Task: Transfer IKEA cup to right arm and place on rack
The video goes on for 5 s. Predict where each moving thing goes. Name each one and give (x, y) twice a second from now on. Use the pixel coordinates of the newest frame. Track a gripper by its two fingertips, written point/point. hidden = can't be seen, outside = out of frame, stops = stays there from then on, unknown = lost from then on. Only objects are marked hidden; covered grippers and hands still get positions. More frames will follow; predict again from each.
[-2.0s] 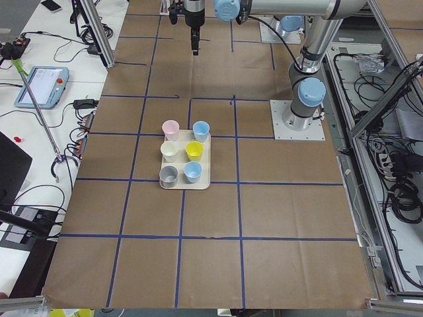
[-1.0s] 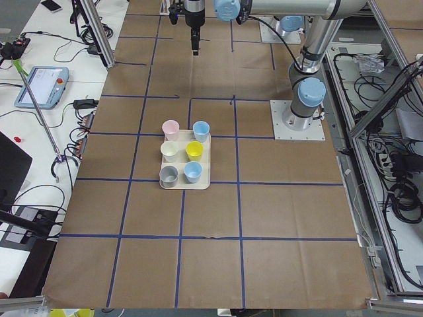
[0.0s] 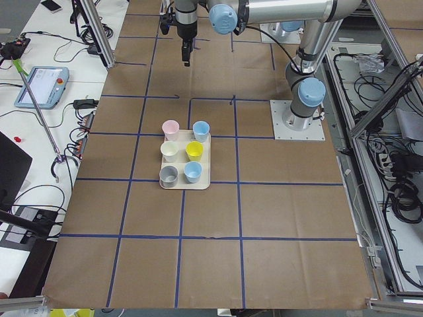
pink cup: (171, 129) (171, 129) (171, 129) (171, 129) (171, 129) (171, 129) (171, 129) (171, 129) (170, 128) (168, 126) (164, 109)
robot's left gripper: (188, 66)/(190, 52) (180, 90)/(184, 74) (173, 107)/(175, 91) (170, 111)/(172, 96) (171, 119)/(173, 104) (172, 128)/(174, 113) (172, 130)/(174, 115) (172, 129)/(174, 118) (172, 126)/(172, 125) (170, 121)/(170, 121) (167, 109)/(167, 109)

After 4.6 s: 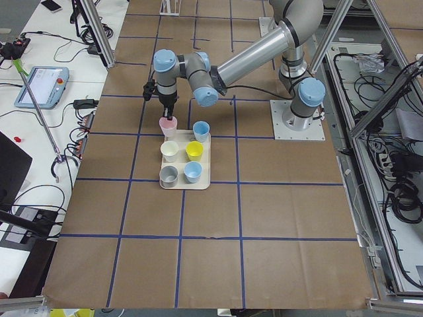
pink cup: (168, 126) (164, 106) (160, 87) (158, 70) (158, 55) (161, 42) (168, 30) (176, 19) (179, 21) stops
robot's left gripper: (170, 120)/(170, 119) (166, 106)/(166, 106) (164, 83)/(164, 83) (157, 61)/(157, 60) (158, 49)/(158, 48) (166, 39)/(166, 39) (176, 25)/(176, 25) (184, 18)/(184, 18) (187, 20)/(188, 20) stops
robot's right gripper: outside outside outside outside outside outside outside (191, 4)/(194, 1) (187, 3)/(195, 8) outside/(193, 7) outside/(194, 9)

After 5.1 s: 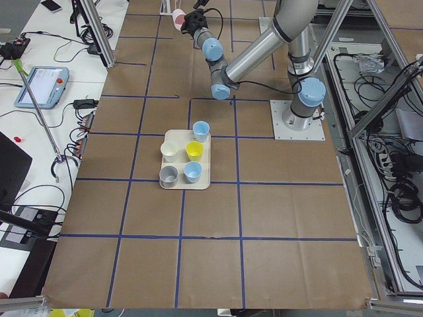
robot's right gripper: outside/(194, 9) outside/(192, 12) (185, 2)/(191, 17) outside/(188, 16) (179, 5)/(186, 21) (176, 6)/(183, 22) (174, 9)/(181, 25) (175, 11)/(182, 27) (173, 9)/(181, 26) (173, 12)/(181, 28) (173, 13)/(181, 28)

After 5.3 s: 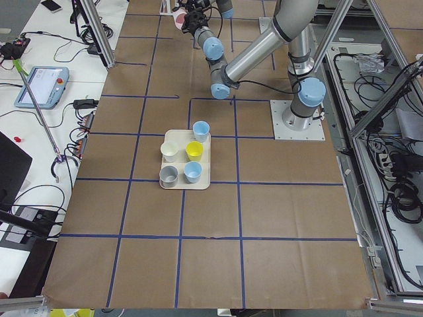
pink cup: (180, 19) (180, 19) (179, 18) (179, 17) (176, 14) (170, 7) (163, 0) hidden hidden hidden hidden
robot's left gripper: (188, 16)/(188, 16) (188, 16)/(188, 15) (187, 15)/(189, 14) (183, 18)/(193, 11) (180, 20)/(195, 9) (172, 27)/(185, 13) (163, 45)/(171, 29) (169, 68)/(170, 52) (181, 71)/(181, 58) (190, 63)/(189, 50) (200, 59)/(200, 45)
robot's right gripper: (173, 12)/(181, 28) (173, 12)/(181, 27) (173, 12)/(179, 26) (173, 13)/(179, 25) (172, 12)/(177, 24) (163, 2)/(169, 14) outside outside outside outside outside

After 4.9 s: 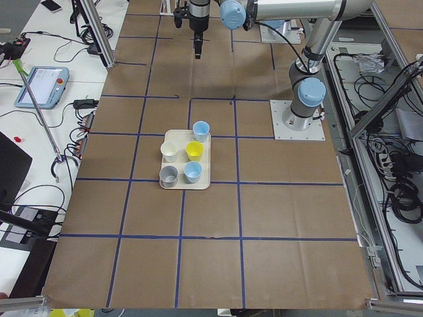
robot's left gripper: (198, 59)/(198, 46) (202, 58)/(202, 45) (203, 58)/(203, 44) (203, 58)/(203, 45) (203, 58)/(203, 45) (203, 58)/(203, 45) (203, 59)/(203, 45) (206, 65)/(206, 52) (215, 89)/(215, 74) (213, 105)/(214, 89) (201, 118)/(203, 103)

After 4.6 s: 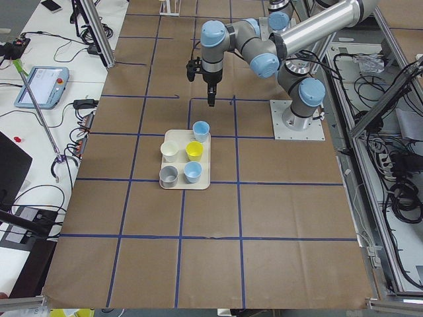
light blue cup: (201, 131) (201, 131) (201, 131) (201, 131) (201, 131) (199, 129) (194, 124) (181, 110) (169, 96) (158, 84) (152, 76)
robot's left gripper: (211, 106)/(213, 91) (201, 120)/(202, 105) (201, 129)/(203, 114) (202, 131)/(204, 116) (202, 131)/(203, 118) (203, 127)/(203, 124) (197, 119)/(197, 119) (188, 105)/(188, 105) (172, 92)/(173, 91) (160, 76)/(160, 75) (152, 68)/(153, 68)

